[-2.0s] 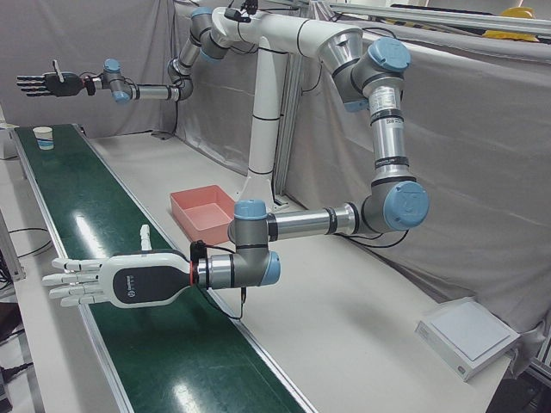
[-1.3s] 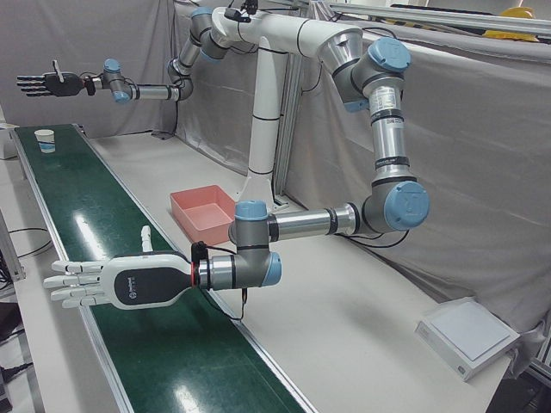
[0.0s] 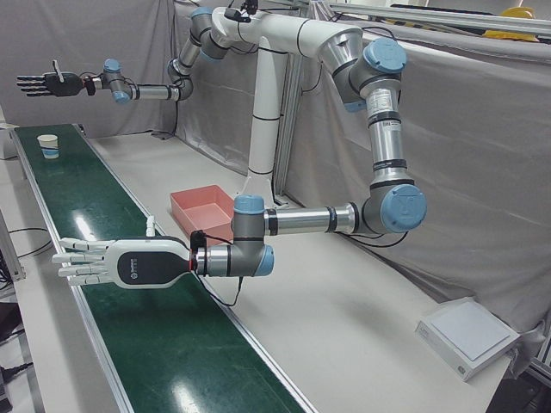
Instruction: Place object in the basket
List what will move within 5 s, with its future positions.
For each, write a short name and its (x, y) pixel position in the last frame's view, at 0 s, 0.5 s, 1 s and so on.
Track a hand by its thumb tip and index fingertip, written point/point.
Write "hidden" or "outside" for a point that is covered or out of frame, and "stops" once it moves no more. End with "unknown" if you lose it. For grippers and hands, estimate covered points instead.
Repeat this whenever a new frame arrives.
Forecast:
white and blue paper cup: (49, 146) (50, 149) (51, 151) (53, 153) (54, 156) (55, 158) (57, 161) (58, 163) (60, 166) (61, 169) (63, 172)
right robot hand: (152, 218)/(61, 243) (152, 217)/(63, 244) (152, 217)/(64, 245) (152, 216)/(64, 245) (151, 216)/(65, 245) (151, 217)/(65, 245) (150, 215)/(64, 243) (149, 213)/(63, 241) (149, 211)/(62, 237) (149, 207)/(62, 232) (149, 203)/(63, 227)

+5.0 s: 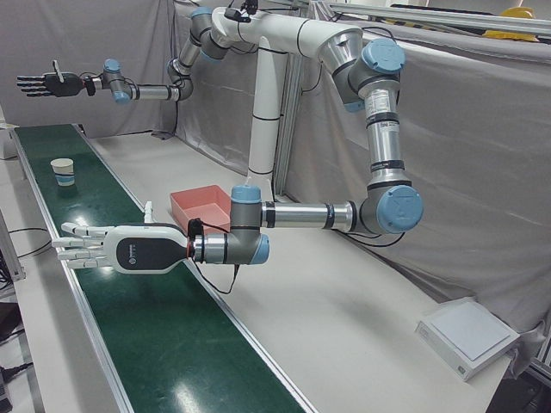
white and blue paper cup: (63, 172) (65, 175) (67, 178) (69, 181) (71, 184) (72, 187) (74, 191) (76, 194) (78, 198) (80, 202) (83, 206)
right robot hand: (149, 203)/(63, 226) (149, 203)/(62, 226) (149, 202)/(62, 225) (148, 200)/(62, 223) (148, 199)/(63, 221) (149, 197)/(64, 219) (150, 196)/(65, 217) (151, 195)/(66, 216) (152, 196)/(67, 218) (154, 197)/(68, 220) (153, 200)/(70, 223)

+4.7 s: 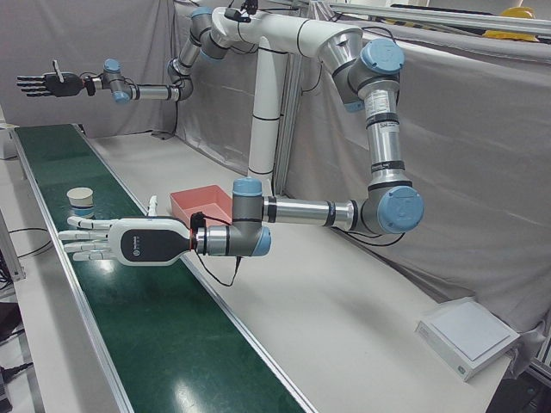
white and blue paper cup: (81, 203) (83, 207) (86, 211) (89, 215) (91, 219) (93, 224) (96, 228) (99, 233) (102, 238) (105, 244) (107, 249)
right robot hand: (154, 197)/(69, 220) (152, 202)/(70, 225) (150, 206)/(70, 230) (147, 212)/(69, 236) (145, 217)/(66, 241) (142, 222)/(63, 246) (141, 227)/(61, 251) (139, 231)/(59, 257) stops

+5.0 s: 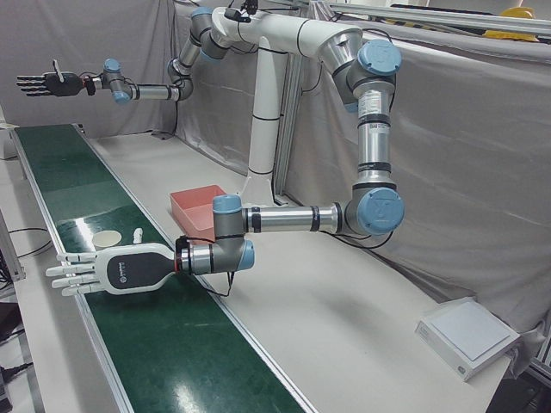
white and blue paper cup: (108, 250) (111, 255) (114, 260) (118, 254) (123, 235) (127, 217) (130, 207) hidden hidden hidden hidden
right robot hand: (139, 231)/(59, 256) (139, 233)/(68, 257) (139, 235)/(77, 258) (139, 230)/(85, 249) (141, 215)/(91, 230) (142, 201)/(97, 210) (156, 186)/(116, 191) (185, 170)/(151, 172) (202, 162)/(170, 163) (205, 163)/(172, 167) (208, 165)/(173, 170)

